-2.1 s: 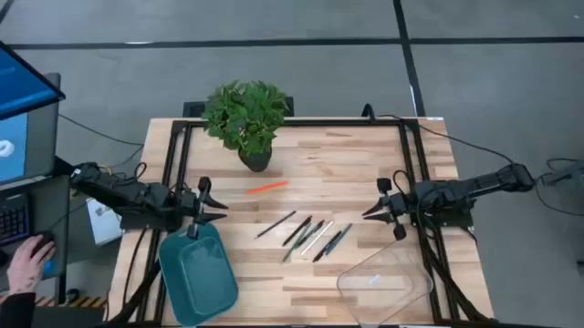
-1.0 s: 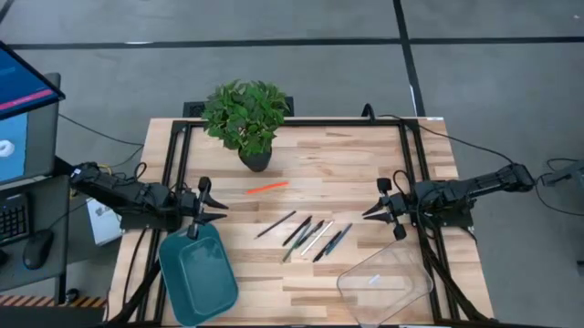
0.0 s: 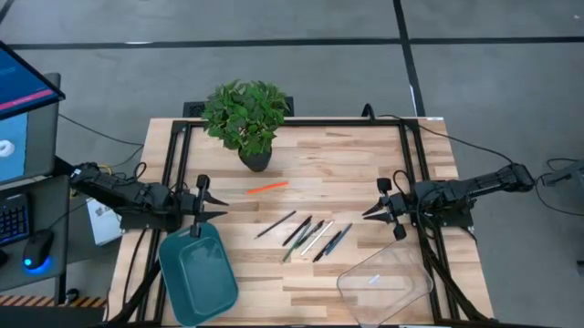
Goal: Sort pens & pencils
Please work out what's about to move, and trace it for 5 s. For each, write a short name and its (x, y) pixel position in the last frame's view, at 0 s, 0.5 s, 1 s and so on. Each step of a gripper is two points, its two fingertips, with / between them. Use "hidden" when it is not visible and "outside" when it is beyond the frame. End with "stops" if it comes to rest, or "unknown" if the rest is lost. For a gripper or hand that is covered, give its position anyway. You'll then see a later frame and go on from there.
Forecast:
robot's left gripper: (229, 206)/(228, 213) (229, 206)/(228, 213) (230, 207)/(228, 212) (230, 206)/(228, 212) (230, 206)/(228, 212) (230, 206)/(228, 211) (230, 206)/(228, 212) (230, 206)/(228, 212) (228, 200)/(227, 205) (223, 181)/(223, 187) (224, 170)/(225, 175)
robot's right gripper: (364, 218)/(362, 214) (364, 218)/(362, 214) (364, 218)/(362, 214) (364, 218)/(362, 214) (364, 216)/(363, 212) (364, 215)/(363, 212) (364, 214)/(363, 211) (364, 213)/(362, 210) (371, 205)/(369, 202) (374, 176)/(373, 172) (361, 162)/(362, 159)

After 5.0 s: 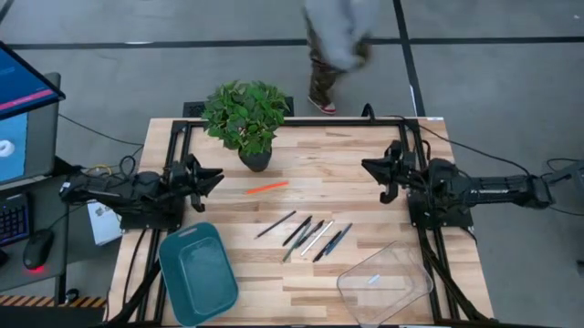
robot's left gripper: (224, 170)/(225, 175) (238, 173)/(239, 179) (245, 177)/(246, 182) (248, 183)/(249, 188) (250, 185)/(252, 190) (250, 183)/(252, 188) (251, 186)/(252, 190) (250, 181)/(252, 188) (256, 182)/(258, 189) (259, 187)/(261, 194) (259, 182)/(261, 189)
robot's right gripper: (361, 162)/(362, 159) (343, 160)/(344, 157) (338, 167)/(339, 164) (337, 175)/(337, 172) (337, 177)/(338, 174) stops

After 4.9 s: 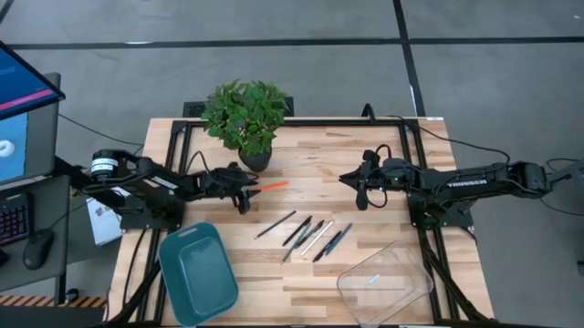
robot's left gripper: (259, 183)/(262, 190) (258, 183)/(261, 189) (260, 180)/(263, 187) (266, 184)/(268, 191) (267, 192)/(269, 199) (267, 197)/(269, 204) (266, 196)/(268, 203) stops

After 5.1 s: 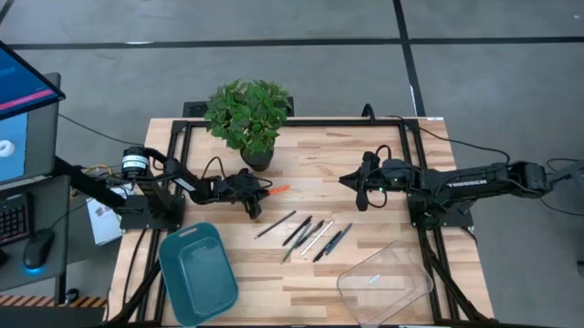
orange pen: (270, 193) (270, 193) (270, 193) (270, 193) (270, 194) (272, 197) (279, 197) (284, 197) (276, 191) (269, 206) (270, 227)
robot's left gripper: (266, 197)/(266, 198) (266, 196)/(266, 196) (266, 196)/(266, 196) (266, 197)/(266, 197) (269, 196)/(269, 197) (271, 198)/(271, 199) (278, 198)/(278, 199) (284, 198)/(284, 199) (271, 188)/(271, 188) (255, 191)/(255, 191) (251, 194)/(251, 195)

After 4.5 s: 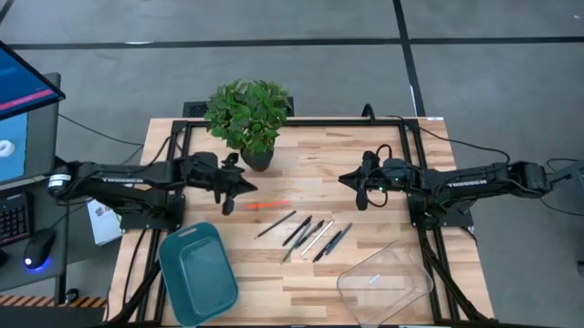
orange pen: (269, 205) (270, 226) (271, 246) (258, 262) (254, 267) stops
robot's left gripper: (257, 190)/(257, 190) (251, 194)/(251, 194) (255, 212)/(255, 215) (247, 236)/(245, 240) (252, 226)/(251, 230) (265, 223)/(265, 227) (275, 223)/(276, 227) (274, 224)/(276, 227) (275, 219)/(276, 222) (278, 217)/(279, 219) (279, 215)/(281, 219)
robot's right gripper: (338, 179)/(339, 177) (338, 179)/(339, 177) (337, 189)/(337, 186) (336, 193)/(336, 190) (321, 194)/(321, 191) (317, 181)/(317, 178) (321, 183)/(321, 180) stops

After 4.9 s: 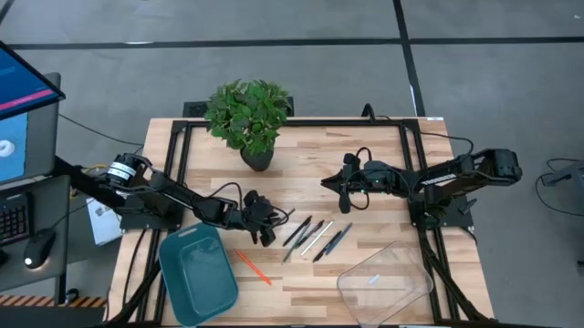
dark gray pencil: (276, 224) hidden hidden (257, 211) (257, 211) (256, 211) (255, 211) (255, 210) (260, 211) stops
robot's left gripper: (279, 215)/(281, 218) (289, 221)/(290, 225) (283, 211)/(285, 215) (269, 202)/(272, 205) (261, 200)/(265, 202) (262, 205)/(266, 207) (256, 206)/(260, 208) (258, 208)/(261, 210) (261, 209)/(264, 211) stops
robot's right gripper: (321, 183)/(321, 180) (321, 183)/(321, 180) (322, 186)/(323, 183) (322, 195)/(323, 192) (323, 201)/(323, 198) (323, 203)/(323, 200) (323, 210)/(323, 207) stops

